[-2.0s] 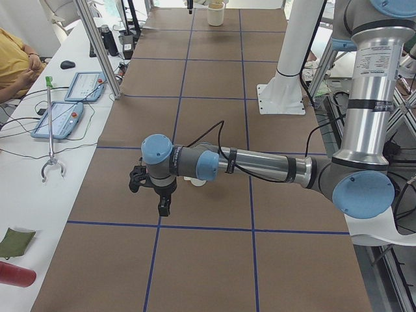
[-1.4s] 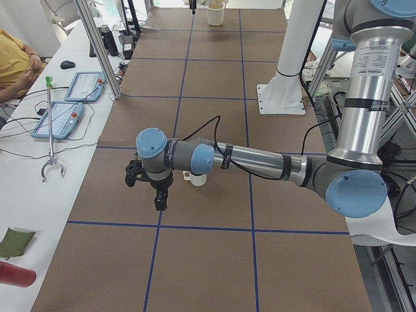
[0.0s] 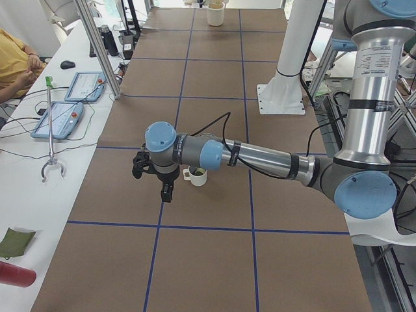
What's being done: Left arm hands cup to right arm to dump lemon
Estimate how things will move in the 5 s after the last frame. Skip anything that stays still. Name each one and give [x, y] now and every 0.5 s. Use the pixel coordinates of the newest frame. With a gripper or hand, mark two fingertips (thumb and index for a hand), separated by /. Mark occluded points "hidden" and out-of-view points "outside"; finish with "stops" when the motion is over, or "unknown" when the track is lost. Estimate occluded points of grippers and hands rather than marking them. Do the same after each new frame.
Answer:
white mug: [197, 177] [197, 177] [197, 177] [197, 177] [197, 176] [197, 175] [198, 174] [193, 147] [185, 109] [189, 89] [190, 74]
robot's left gripper: [170, 198]/[174, 177] [174, 191]/[176, 170] [185, 183]/[187, 163] [196, 188]/[198, 170] [200, 189]/[201, 171] [197, 188]/[199, 171] [198, 183]/[198, 177] [196, 152]/[196, 152] [187, 111]/[187, 110] [194, 89]/[193, 88] [194, 74]/[194, 74]
robot's right gripper: [202, 9]/[200, 4] [206, 7]/[204, 3] [209, 8]/[206, 3] [209, 9]/[207, 5] [209, 9]/[207, 5] [210, 9]/[208, 6] [210, 10]/[208, 7] [210, 10]/[207, 7] [207, 11]/[203, 9] [201, 12]/[197, 11] [192, 23]/[189, 21]

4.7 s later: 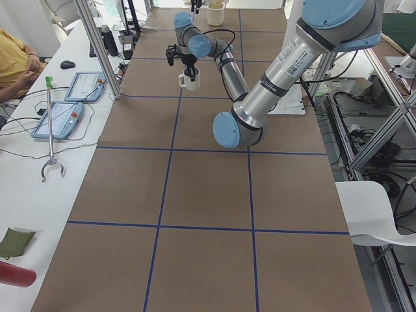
white mug: [190, 80] [190, 70] [188, 64] [187, 63] [188, 64] [188, 64] [191, 63] [193, 62] [195, 62] stops
robot's left gripper: [193, 81]/[193, 80] [194, 69]/[194, 69] [191, 63]/[191, 62] [188, 67]/[188, 66] [190, 65]/[189, 65] [192, 64]/[192, 63] [195, 62]/[195, 62] [197, 62]/[197, 62] [200, 62]/[200, 62] stops
robot's right gripper: [197, 15]/[193, 13] [191, 32]/[187, 30] [198, 51]/[193, 48] [211, 65]/[205, 60] [211, 68]/[205, 61] [206, 66]/[201, 60] [204, 67]/[199, 59] [201, 65]/[196, 58] stops

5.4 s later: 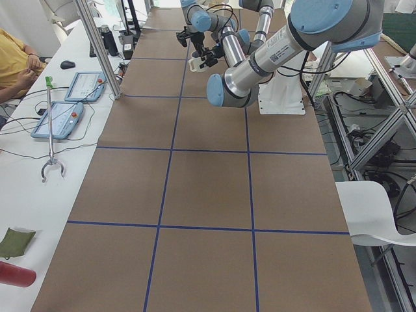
white mug: [198, 62] [197, 54] [197, 47] [196, 33] hidden hidden hidden hidden hidden hidden hidden
robot's left gripper: [204, 61]/[203, 60] [203, 53]/[197, 46] [198, 49]/[191, 40] [198, 50]/[191, 40] [198, 50]/[191, 41] [199, 51]/[191, 41] [199, 51]/[191, 42] [200, 51]/[192, 41] stops
robot's right gripper: [199, 66]/[195, 59] [198, 65]/[194, 59] [196, 55]/[193, 49] [197, 39]/[194, 34] [192, 26]/[191, 24] [193, 16]/[194, 15] [206, 6]/[207, 8] outside/[215, 5] outside/[217, 6] stops

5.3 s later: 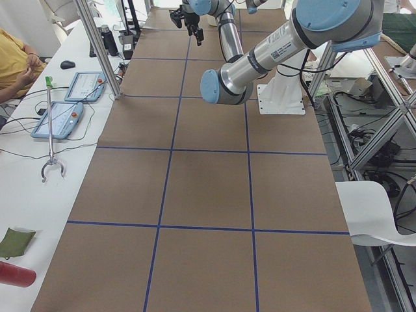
white mug: hidden hidden hidden hidden hidden hidden hidden hidden [173, 35] [180, 47] [187, 59]
robot's left gripper: [199, 46]/[192, 36] [200, 39]/[192, 29] [199, 36]/[191, 27] [199, 37]/[191, 27] [199, 37]/[191, 28] [199, 39]/[191, 29] [198, 39]/[190, 30] [196, 39]/[189, 30] [194, 42]/[187, 32] [190, 49]/[184, 41] [188, 55]/[183, 48]
robot's right gripper: outside/[216, 6] outside/[217, 5] outside/[216, 2] outside/[216, 1] outside/[212, 0] outside/[200, 0] outside/[189, 5] [175, 11]/[178, 19] [171, 36]/[172, 38] [180, 58]/[179, 55] [187, 66]/[185, 60]

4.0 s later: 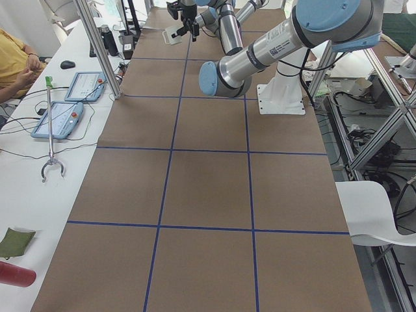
white mug: [173, 35] [180, 47] [187, 59] [189, 63] [189, 62] [189, 61] stops
robot's left gripper: [194, 42]/[187, 33] [190, 50]/[184, 41] [188, 55]/[183, 48] [192, 56]/[188, 50] [195, 57]/[191, 52] [195, 57]/[192, 53] [195, 57]/[193, 54] stops
robot's right gripper: [172, 37]/[173, 38] [180, 59]/[179, 55] [187, 66]/[185, 60] [189, 67]/[186, 61] [189, 66]/[186, 60] [189, 63]/[186, 58] stops

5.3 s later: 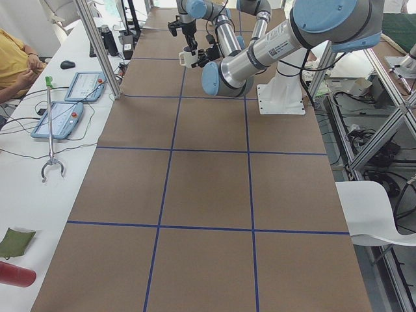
white mug: [190, 57] [189, 59] [189, 62] [190, 79] [193, 118] [195, 148] [200, 167] [204, 173] [206, 176] stops
human hand on the right: [29, 65]/[32, 70] [29, 65]/[33, 70] [29, 65]/[34, 70] [34, 64]/[39, 66] [47, 61]/[52, 58] [41, 61]/[47, 60] [30, 63]/[35, 68] stops
robot's left gripper: [194, 55]/[194, 55] [190, 49]/[190, 48] [188, 47]/[188, 47] [195, 79]/[195, 78] [194, 118]/[194, 117] [193, 152]/[193, 151] [199, 170]/[199, 170] [202, 173]/[203, 173] [198, 176]/[203, 163] [187, 168]/[193, 151] [179, 175]/[184, 157]
robot's right gripper: [190, 65]/[188, 58] [193, 71]/[190, 63] [193, 68]/[190, 61] [187, 62]/[185, 55] [184, 48]/[181, 42] [183, 28]/[180, 24] [184, 19]/[182, 16] [184, 19]/[182, 16] [184, 17]/[182, 15] [186, 15]/[184, 12] [191, 15]/[188, 10]

